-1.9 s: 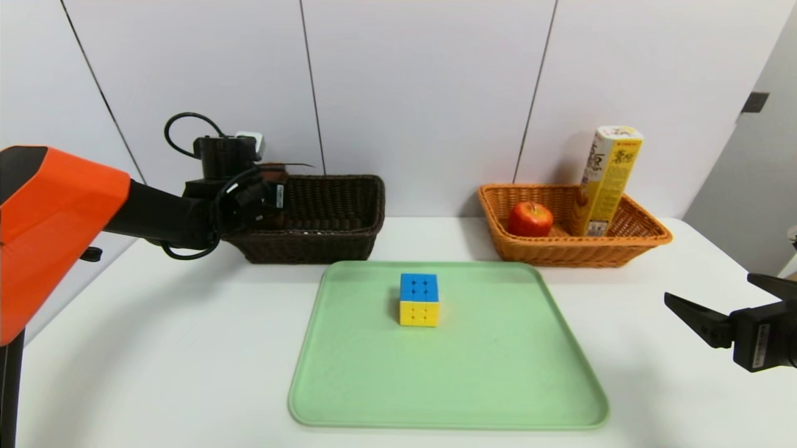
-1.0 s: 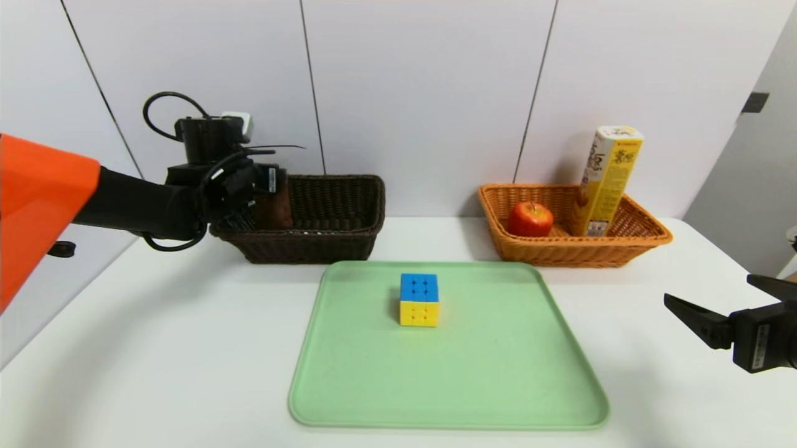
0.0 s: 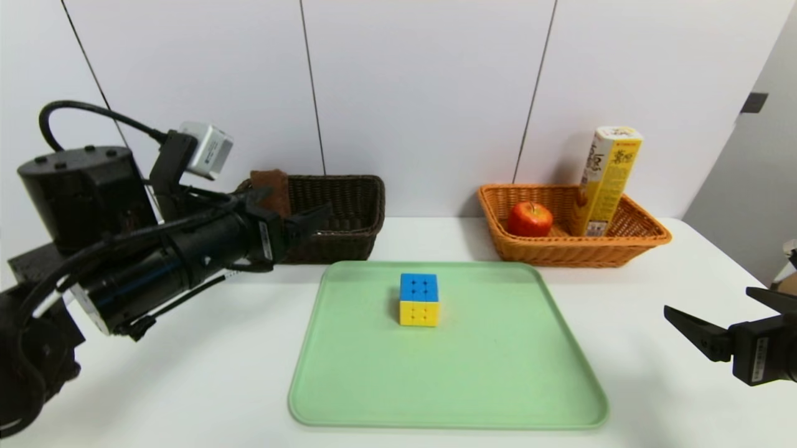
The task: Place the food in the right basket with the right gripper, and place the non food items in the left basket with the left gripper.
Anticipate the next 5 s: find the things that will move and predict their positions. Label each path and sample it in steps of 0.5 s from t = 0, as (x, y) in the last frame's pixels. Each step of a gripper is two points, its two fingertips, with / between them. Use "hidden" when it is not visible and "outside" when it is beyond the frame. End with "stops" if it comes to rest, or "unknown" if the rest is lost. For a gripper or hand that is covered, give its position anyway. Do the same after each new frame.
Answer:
robot's left gripper: (273, 194)/(328, 209) (298, 231)/(352, 253) (329, 273)/(381, 297) (356, 288)/(408, 317) (373, 290)/(425, 318) (386, 287)/(436, 313) (392, 291)/(443, 318) (397, 279)/(448, 303) (396, 281)/(447, 304) (401, 287)/(436, 302) (403, 288)/(432, 301)
robot's right gripper: (669, 312)/(747, 294) (667, 309)/(745, 291) (667, 313)/(745, 294) (666, 317)/(744, 298) (664, 319)/(741, 300) (662, 319)/(738, 300) (660, 321)/(735, 302) stops

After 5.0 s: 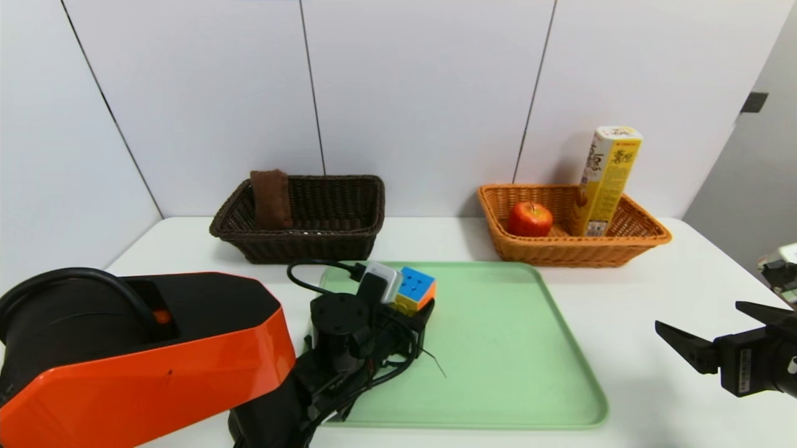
Rubik's cube: (412, 294) (376, 237) (311, 172) (313, 181) (314, 190) (315, 200) (318, 207) (320, 215) stops
robot's left gripper: (403, 288)/(432, 301) (363, 224)/(393, 232) (299, 161)/(327, 165) (297, 162)/(322, 166) (308, 189)/(332, 194) (310, 189)/(333, 194) (307, 192)/(331, 197) (300, 184)/(336, 192) (252, 162)/(300, 169) (113, 208)/(191, 208) outside/(75, 297)
robot's right gripper: (661, 326)/(737, 308) (661, 325)/(737, 306) (662, 323)/(739, 305) (669, 323)/(748, 304) (674, 323)/(753, 304) (673, 324)/(753, 307) (673, 324)/(752, 307) (673, 324)/(752, 307) (681, 313)/(762, 296) (732, 318)/outside outside

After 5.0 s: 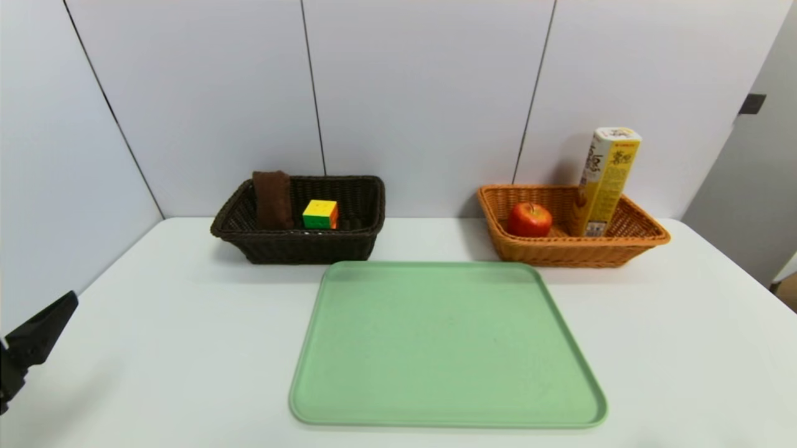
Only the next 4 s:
robot's left gripper: outside/(75, 297) outside/(28, 384) outside/(7, 427) outside outside outside stops

